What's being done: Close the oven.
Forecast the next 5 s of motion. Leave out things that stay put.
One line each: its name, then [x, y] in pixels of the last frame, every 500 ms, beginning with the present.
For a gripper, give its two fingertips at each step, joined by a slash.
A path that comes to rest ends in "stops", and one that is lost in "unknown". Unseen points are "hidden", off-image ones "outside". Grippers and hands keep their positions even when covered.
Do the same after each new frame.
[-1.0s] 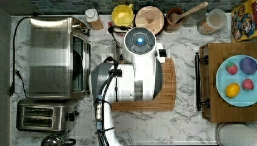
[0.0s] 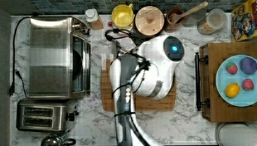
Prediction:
glass oven door with metal handle: [104, 68] [104, 68] [104, 68] [104, 68] [104, 68] [104, 68] [104, 68] [100, 67] [98, 66] stops
gripper: [128, 61]/[124, 60] [142, 60]/[139, 59] [139, 63]/[137, 62] [124, 69]/[122, 69] [122, 70]/[120, 69] [122, 72]/[119, 71] [121, 72]/[119, 71] [113, 70]/[110, 70] [108, 64]/[105, 65] [106, 63]/[103, 63] [95, 65]/[91, 65]

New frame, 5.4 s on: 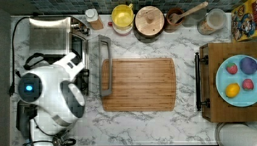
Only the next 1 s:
glass oven door with metal handle: [98, 66] [103, 67] [104, 67]
gripper: [82, 69]/[78, 69] [66, 66]/[62, 66] [67, 65]/[64, 66]

